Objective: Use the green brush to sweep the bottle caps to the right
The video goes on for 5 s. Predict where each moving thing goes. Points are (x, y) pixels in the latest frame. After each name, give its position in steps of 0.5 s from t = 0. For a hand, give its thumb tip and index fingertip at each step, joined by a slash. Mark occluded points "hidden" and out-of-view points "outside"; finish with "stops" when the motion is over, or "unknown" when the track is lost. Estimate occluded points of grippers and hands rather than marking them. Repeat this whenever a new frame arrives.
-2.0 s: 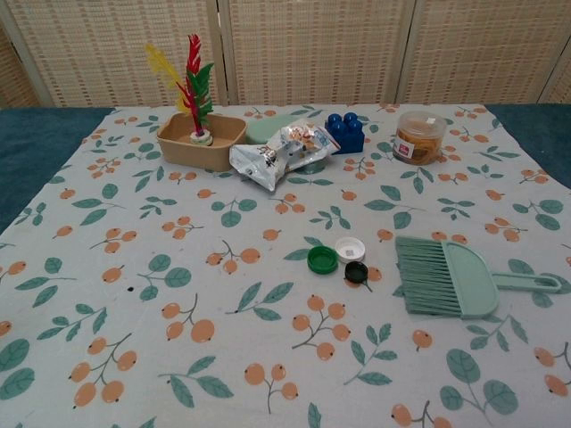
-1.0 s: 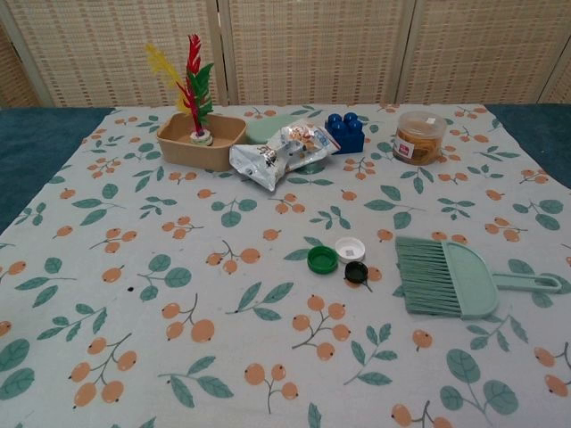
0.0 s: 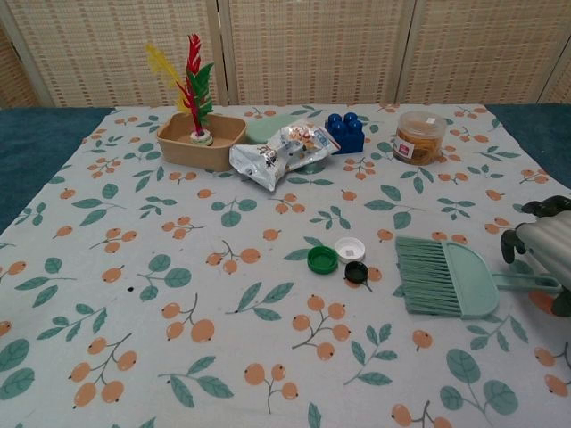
green hand brush: (460, 278) (460, 278) (460, 277) (460, 273) (466, 241) (410, 227) (334, 253) (348, 247) (373, 243) (416, 231) (466, 211)
green bottle cap: (322, 259) (322, 259) (322, 259) (322, 259) (322, 259) (322, 259) hidden hidden hidden hidden (398, 225)
five-fingered robot hand: (533, 296)/(509, 259) (530, 297)/(511, 267) (529, 296)/(513, 270) (527, 295)/(515, 270) (543, 246)/(525, 224) (485, 210)/(461, 192) (383, 231)/(360, 221) (391, 227)/(369, 219) (419, 223)/(399, 216) (463, 211)/(443, 204) (510, 188)/(492, 181)

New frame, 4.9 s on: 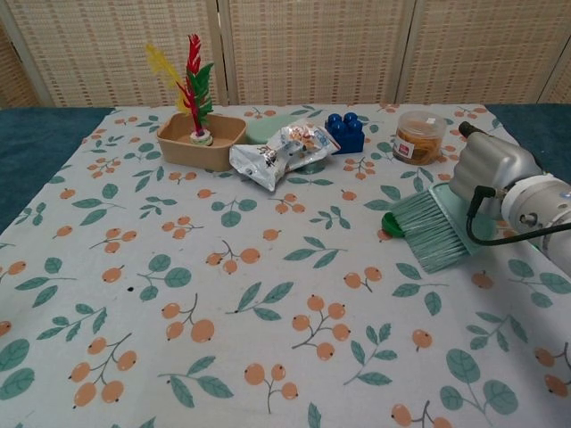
green hand brush: (456, 215) (504, 195) (540, 172) (487, 165) (415, 206) (443, 205) (487, 196) (537, 177) (549, 146) (469, 214) (415, 266)
green bottle cap: (395, 225) (408, 229) (416, 231) (416, 231) hidden hidden hidden (474, 210) stops
five-fingered robot hand: (501, 192)/(482, 185) (545, 172)/(534, 165) (569, 150)/(567, 141) (549, 145)/(529, 133) (462, 177)/(441, 167) (482, 177)/(462, 169) (522, 168)/(503, 160) (569, 153)/(556, 143) (569, 132)/(569, 121) (512, 224)/(501, 204) (484, 289)/(448, 248)

